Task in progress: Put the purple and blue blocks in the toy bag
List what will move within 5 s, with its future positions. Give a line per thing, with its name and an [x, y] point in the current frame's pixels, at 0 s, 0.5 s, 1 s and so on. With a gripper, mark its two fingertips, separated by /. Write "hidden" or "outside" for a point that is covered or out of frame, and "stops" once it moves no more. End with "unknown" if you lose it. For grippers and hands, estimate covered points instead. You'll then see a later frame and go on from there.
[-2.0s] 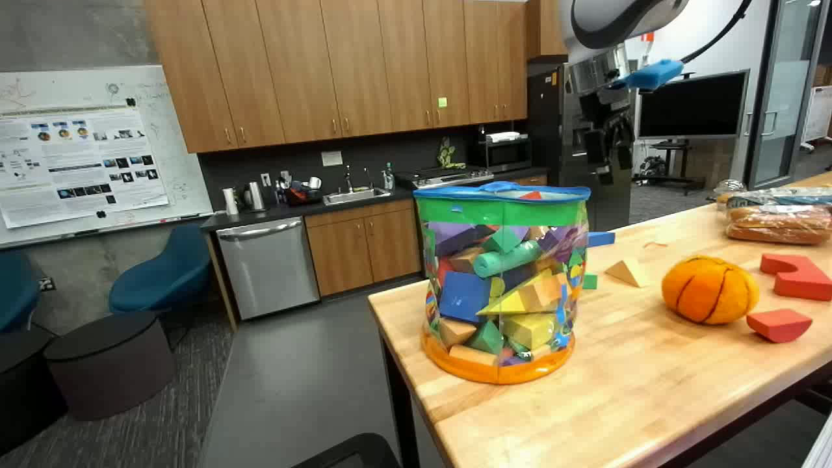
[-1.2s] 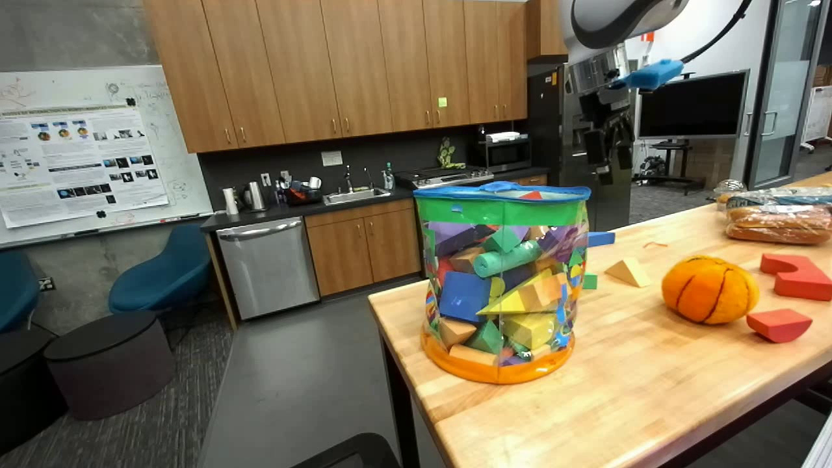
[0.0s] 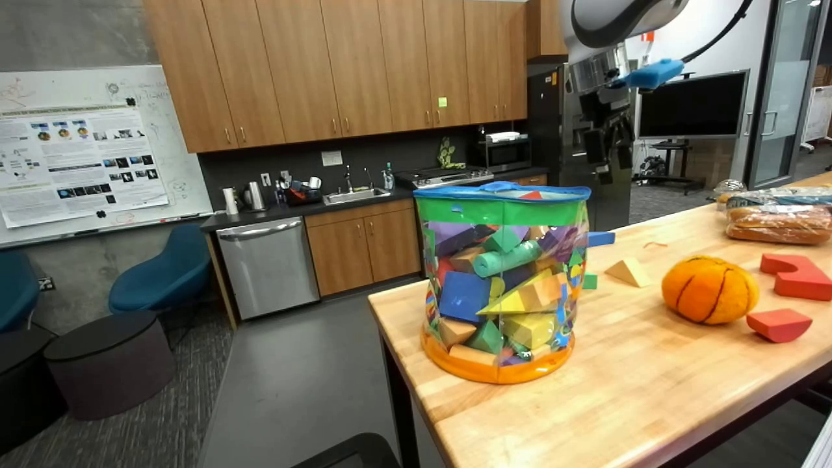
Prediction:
gripper: [625, 170]/[608, 185] [609, 166]/[583, 175] [595, 162]/[562, 169] [589, 172]/[555, 179] [580, 185]/[546, 192] [577, 188]/[543, 196] [577, 188]/[543, 195] [582, 194]/[549, 201] [582, 222]/[551, 229] [573, 241]/[543, 249] [571, 250]/[541, 258]

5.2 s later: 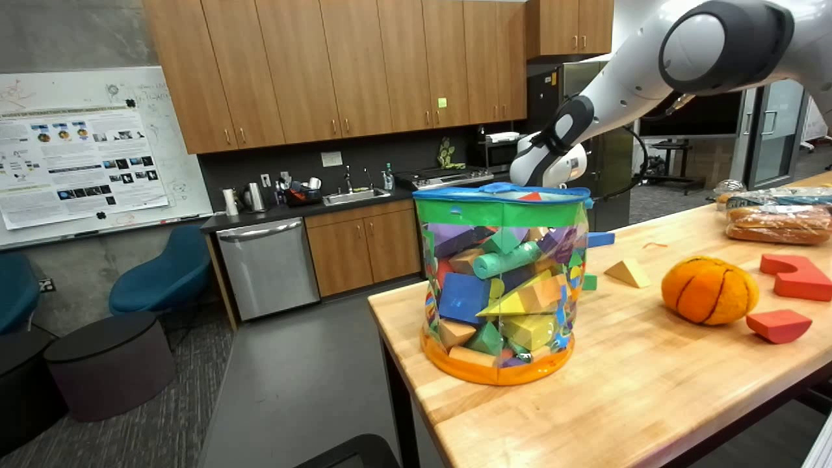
purple block: hidden hidden hidden hidden hidden [574, 144] [550, 111] [527, 77] [516, 81] [511, 103] [520, 121]
blue block: hidden hidden hidden hidden hidden [594, 160] hidden hidden hidden [504, 107] [514, 118]
gripper: [570, 254]/[541, 263] [570, 254]/[541, 264] [568, 253]/[546, 261] [575, 246]/[554, 255] [594, 197]/[574, 207] [607, 135]/[586, 146] [588, 88]/[567, 101] [550, 63]/[531, 79] [521, 74]/[506, 95] [519, 95]/[506, 116] [538, 111]/[525, 132]

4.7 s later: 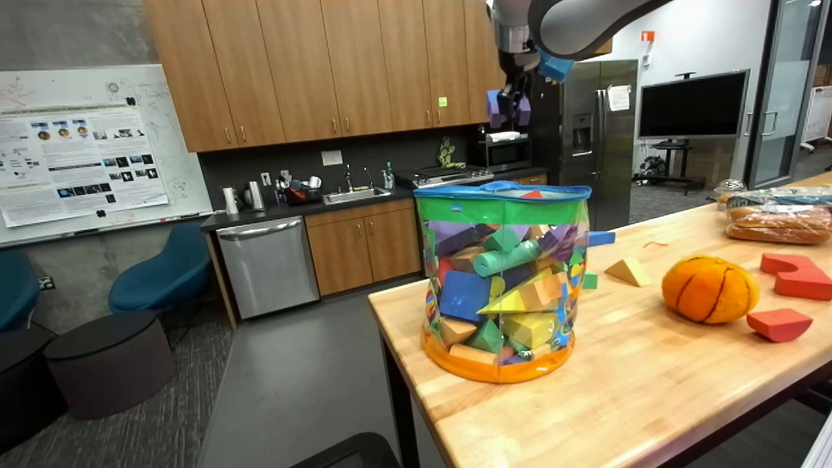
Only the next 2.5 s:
purple block: [510, 110] [521, 127] [512, 140] [504, 147] hidden hidden
blue block: [504, 107] [514, 124] [500, 137] [489, 140] hidden hidden
gripper: [526, 99]/[513, 120] [538, 118]/[526, 139] [521, 126]/[515, 147] [504, 136]/[508, 156] [490, 155]/[503, 174] [485, 154]/[502, 177]

